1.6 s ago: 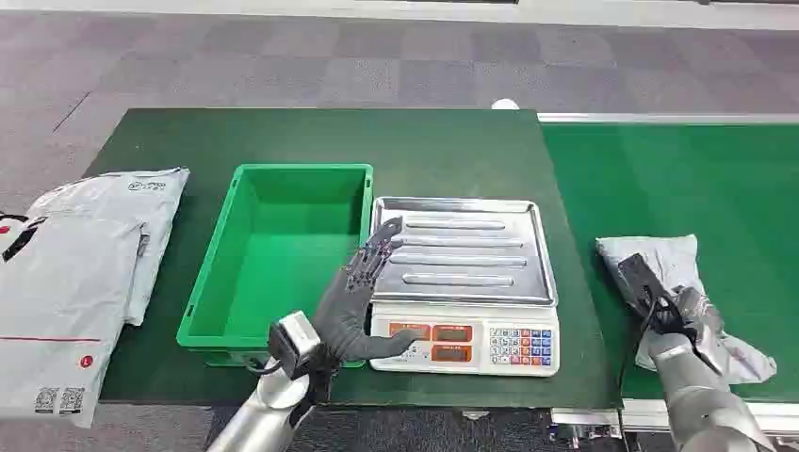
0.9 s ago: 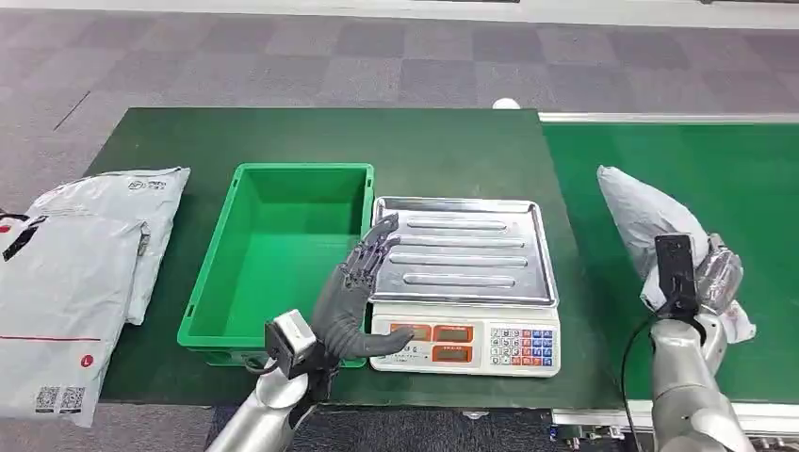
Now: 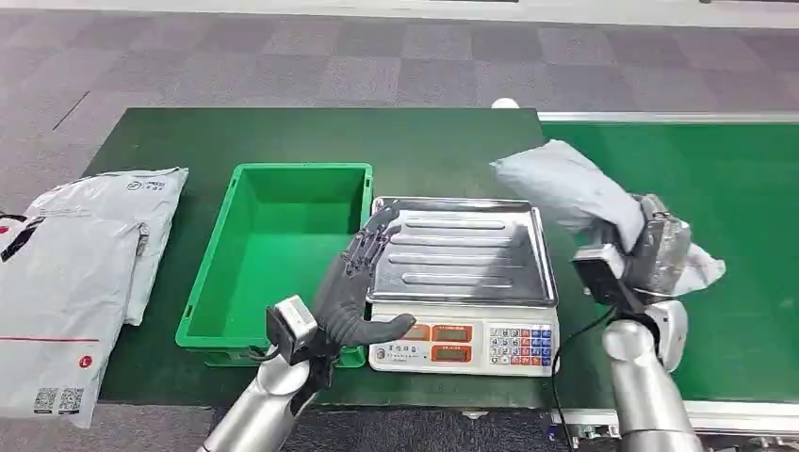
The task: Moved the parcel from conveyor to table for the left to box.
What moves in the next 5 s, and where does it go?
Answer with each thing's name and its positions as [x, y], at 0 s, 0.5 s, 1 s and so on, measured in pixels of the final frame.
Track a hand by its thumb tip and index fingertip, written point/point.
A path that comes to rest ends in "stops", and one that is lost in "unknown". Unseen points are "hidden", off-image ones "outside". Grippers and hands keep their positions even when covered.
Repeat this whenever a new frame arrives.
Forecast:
small grey mailer parcel: [602, 214] [522, 247] [474, 269] [475, 271] [476, 271] [478, 271] [480, 271] [481, 272] [482, 273] [467, 272] [441, 269]
left robot hand: [413, 320]/[397, 206] [415, 321]/[399, 207] [416, 323]/[401, 208] [415, 325]/[401, 209] [417, 324]/[404, 211] [424, 323]/[413, 216] [427, 319]/[420, 226] [425, 313]/[424, 244] [423, 306]/[429, 262] [402, 290]/[405, 260] [368, 269]/[361, 243]
right robot hand: [603, 228]/[639, 199] [528, 261]/[538, 230] [484, 282]/[473, 245] [488, 283]/[491, 221] [499, 281]/[525, 194] [519, 279]/[525, 196] [530, 276]/[524, 197] [527, 273]/[522, 195] stops

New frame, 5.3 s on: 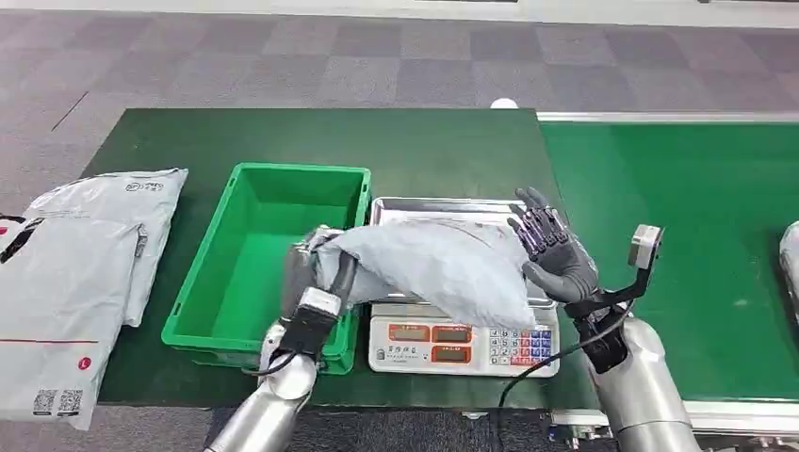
small grey mailer parcel: [426, 267] [375, 249] [345, 237] [306, 221] [207, 182] [241, 211] [275, 240] [302, 264] [300, 267] stops
white parcel with red print: [793, 268] [790, 284] [787, 295] [784, 298] [780, 300] [777, 300] [774, 301] [771, 301] [767, 302] [763, 302] [759, 303]
left robot hand: [347, 256]/[335, 234] [308, 247]/[296, 227] [284, 241]/[273, 224] [242, 236]/[229, 217] [140, 227]/[117, 201] [213, 238]/[185, 204] [285, 248]/[252, 207] [342, 254]/[301, 202] [336, 243]/[278, 161] [313, 238]/[306, 162] [347, 271]/[343, 187]
right robot hand: [524, 267]/[518, 190] [521, 267]/[516, 190] [519, 266]/[514, 189] [516, 263]/[511, 187] [511, 257]/[507, 184] [509, 256]/[506, 182] [508, 255]/[504, 180] [507, 254]/[504, 178] [508, 252]/[506, 177] [507, 241]/[524, 173] [573, 219]/[639, 160]

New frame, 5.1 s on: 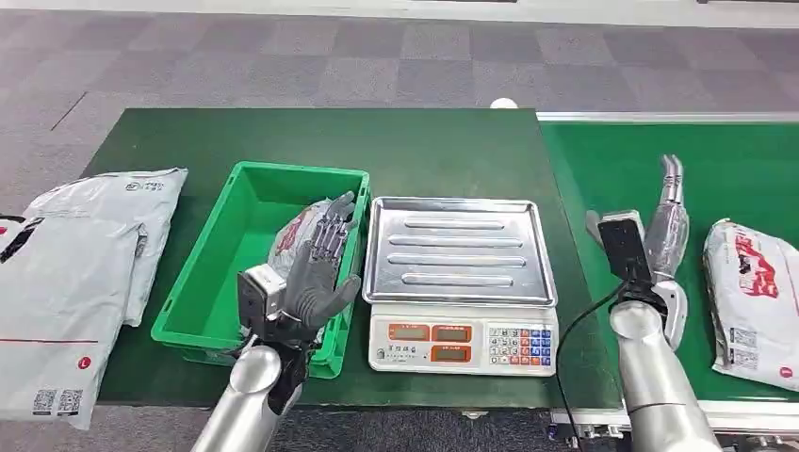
white parcel with red print: [758, 303] [755, 303] [750, 304] [744, 304] [739, 305] [733, 305] [724, 305] [715, 305] [707, 305] [698, 305] [690, 306]
left robot hand: [357, 280]/[351, 194] [381, 291]/[356, 199] [382, 292]/[357, 200] [384, 293]/[359, 201] stops
right robot hand: [589, 215]/[667, 157] [680, 243]/[753, 195] [683, 268]/[744, 234] [685, 293]/[734, 274] [687, 318]/[725, 313] [680, 315]/[713, 303] [668, 310]/[702, 302] [671, 296]/[717, 278] [675, 282]/[732, 255] [678, 268]/[748, 231] [649, 310]/[688, 302]

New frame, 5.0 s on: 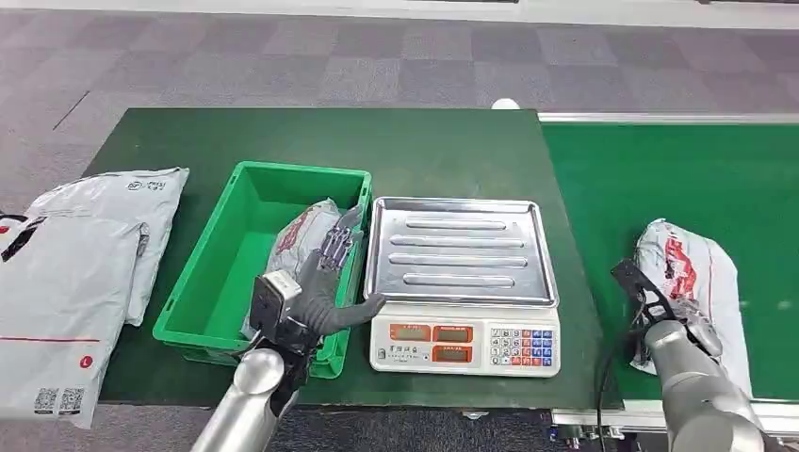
white parcel with red print: [690, 306] [680, 300] [662, 265] [676, 173] [544, 158] [439, 231] [430, 245] [437, 253] [444, 261] stops
left robot hand: [385, 298]/[360, 207] [386, 300]/[360, 210] [385, 300]/[357, 207] [382, 295]/[356, 202] [384, 287]/[359, 196] [386, 288]/[361, 197] [383, 284]/[353, 191] [399, 282]/[368, 189] [416, 279]/[383, 188] [429, 283]/[427, 216] [437, 283]/[443, 244]
right robot hand: [649, 310]/[688, 302] [643, 300]/[678, 286] [640, 277]/[673, 265] [648, 239]/[684, 214] [544, 241]/[559, 203] [486, 289]/[474, 254] [487, 288]/[476, 251] [538, 257]/[601, 207] [589, 226]/[725, 164] [585, 225]/[734, 155] [574, 228]/[716, 154]

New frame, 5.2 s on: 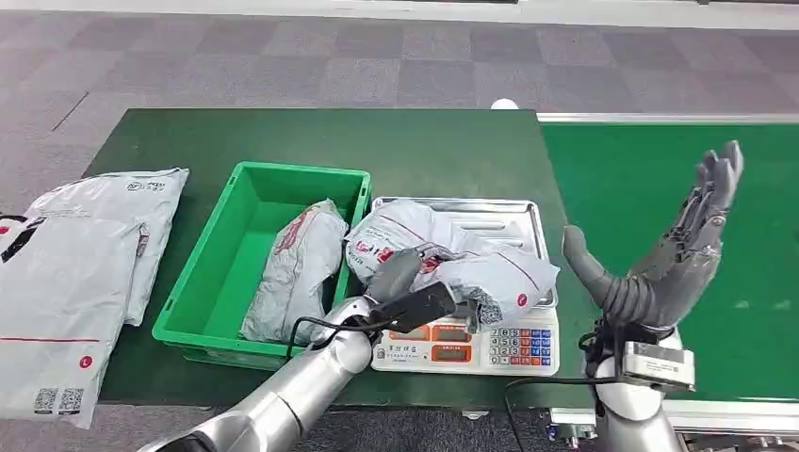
small grey mailer parcel: [297, 270] [297, 270] [297, 270] [297, 270] [296, 272] [295, 275] [296, 275] [297, 276] [312, 281] [305, 280] [292, 280]
white parcel with red print: [449, 263] [457, 271] [399, 232] [349, 201] [335, 215] [325, 240] [327, 242] [330, 243] [347, 250] [338, 251] [332, 250]
wide white parcel with red logo: hidden hidden [797, 241] [795, 244] [792, 251] [789, 258] [786, 265] [784, 272] [788, 285] [783, 287] [779, 298]
green plastic bin: [271, 263] [271, 263] [271, 263] [271, 263] [271, 263] [271, 263] [273, 264] [275, 265] [288, 266] [282, 268] [275, 268]
left robot hand: [439, 282]/[439, 253] [436, 273]/[424, 243] [373, 243]/[350, 210] [329, 227]/[304, 191] [331, 232]/[310, 199] [337, 240]/[321, 212] [340, 240]/[326, 212] [342, 241]/[331, 212] [356, 248]/[352, 217] [350, 246]/[346, 191] [272, 226]/[201, 154]
right robot hand: [571, 228]/[710, 154] [575, 221]/[716, 149] [581, 222]/[722, 154] [583, 225]/[724, 159] [575, 228]/[710, 157] [561, 232]/[688, 154] [559, 233]/[684, 154] [558, 234]/[680, 154] [549, 227]/[677, 151] [551, 234]/[673, 157] [564, 231]/[690, 159]

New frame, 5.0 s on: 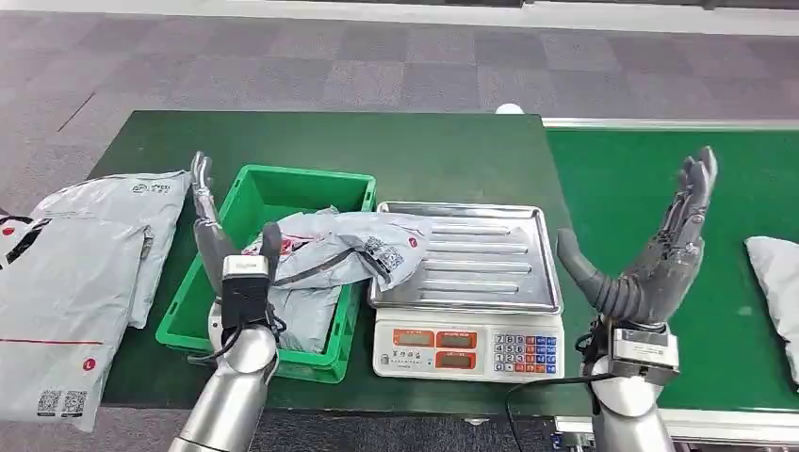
wide white parcel with red logo: [779, 298] [775, 305] [772, 309] [769, 311] [765, 313] [762, 314] [759, 315] [755, 316] [752, 318] [748, 318] [745, 318]
left robot hand: [272, 226]/[201, 154] [325, 258]/[300, 173] [361, 278]/[349, 190] [387, 291]/[366, 204] [418, 270]/[377, 208] [421, 267]/[382, 210] [421, 268]/[387, 210] [421, 268]/[394, 209] [419, 285]/[396, 214] [417, 311]/[399, 218] [418, 312]/[401, 220]
right robot hand: [564, 231]/[690, 159] [560, 226]/[678, 151] [563, 224]/[664, 158] [571, 224]/[648, 173] [576, 225]/[643, 179] [581, 226]/[649, 182] [605, 239]/[676, 201] [662, 273]/[735, 244] [702, 317]/[757, 293] [704, 343]/[745, 328] [699, 342]/[738, 330]

